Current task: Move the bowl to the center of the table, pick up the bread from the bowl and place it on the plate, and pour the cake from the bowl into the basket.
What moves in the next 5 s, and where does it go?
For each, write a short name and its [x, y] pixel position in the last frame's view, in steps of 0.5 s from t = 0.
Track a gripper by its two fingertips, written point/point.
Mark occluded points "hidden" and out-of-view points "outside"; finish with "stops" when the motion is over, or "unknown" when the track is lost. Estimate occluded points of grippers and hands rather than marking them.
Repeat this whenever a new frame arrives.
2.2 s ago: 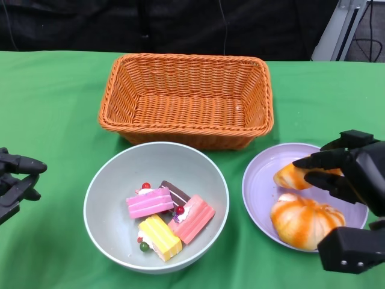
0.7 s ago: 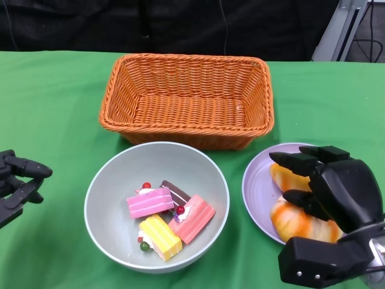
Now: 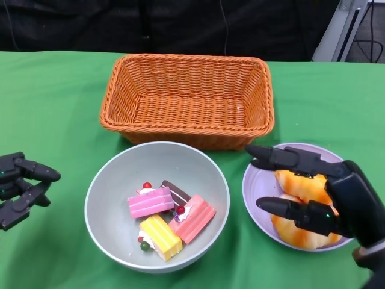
large pale blue-green bowl: [156, 207] [156, 207] [156, 207] [157, 206] [161, 200] [159, 203] [157, 206] [160, 198] [181, 142] [202, 86] [218, 51]
purple-pink cake slice: [150, 201] [150, 201] [150, 201] [151, 200] [154, 196] [153, 201] [151, 206] [150, 210] hidden hidden hidden
yellow cake slice: [159, 238] [159, 238] [159, 238] [161, 236] [164, 231] [163, 234] [161, 237] [160, 239] hidden hidden hidden
salmon-pink cake slice: [192, 219] [192, 219] [192, 219] [193, 217] [196, 210] [196, 212] [195, 214] [195, 215] hidden hidden hidden
left gripper: [49, 182]/[60, 176] [81, 216]/[95, 177] [100, 273]/[138, 221] [114, 264]/[148, 233] [122, 263]/[153, 238] [122, 266]/[148, 242] [122, 269]/[144, 245] [128, 260]/[145, 235] [156, 200]/[165, 170] [184, 140]/[184, 105] [210, 96]/[203, 60]
right gripper: [256, 202]/[245, 148] [271, 196]/[256, 175] [275, 190]/[268, 183] [271, 193]/[264, 187] [267, 201]/[261, 195] [266, 203]/[260, 197] [265, 205]/[259, 199] [264, 208]/[258, 202] [264, 212]/[256, 207] [263, 217]/[254, 212] [262, 222]/[252, 216]

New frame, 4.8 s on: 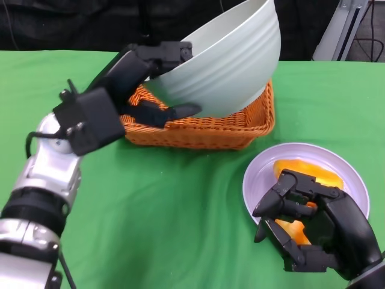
large pale blue-green bowl: [213, 58] [226, 42] [229, 30] [221, 41] [212, 55] [217, 36] [226, 20] [224, 42] [197, 83] [164, 110] [142, 166]
purple-pink cake slice: hidden hidden hidden [202, 94] hidden [182, 96] [182, 96] hidden hidden hidden [182, 96]
yellow cake slice: hidden hidden hidden [189, 101] hidden [160, 110] [160, 110] [160, 110] hidden hidden [160, 110]
left gripper: [201, 108]/[197, 71] [224, 77]/[211, 43] [221, 37]/[199, 13] [206, 34]/[180, 23] [193, 41]/[170, 40] [196, 23]/[170, 19] [210, 27]/[186, 7] [206, 79]/[197, 43] [170, 141]/[177, 111] [136, 178]/[148, 161] [112, 233]/[125, 221]
right gripper: [263, 220]/[253, 215] [260, 223]/[251, 219] [260, 230]/[250, 225] [261, 235]/[250, 228] [261, 235]/[250, 229] [261, 235]/[250, 228] [261, 235]/[250, 228] [260, 234]/[250, 227] [260, 231]/[250, 226] [260, 228]/[251, 222] [260, 222]/[250, 217]

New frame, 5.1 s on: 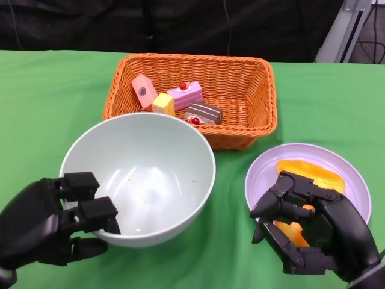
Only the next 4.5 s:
large pale blue-green bowl: [138, 179] [142, 214] [143, 203] [144, 198] stops
left gripper: [108, 246]/[120, 235] [102, 274]/[117, 264] [110, 264]/[125, 255] [112, 271]/[140, 248] [112, 267]/[157, 223] [125, 225]/[154, 197] [135, 219]/[146, 216] [96, 224]/[106, 222] [58, 180]/[62, 176] [60, 185]/[63, 181]
right gripper: [260, 221]/[250, 216] [260, 221]/[250, 216] [259, 221]/[250, 216] [259, 222]/[249, 216] [259, 222]/[249, 216] [257, 226]/[246, 219] [245, 232]/[236, 226] [285, 232]/[280, 225] [351, 176]/[346, 170] [343, 185]/[339, 178]

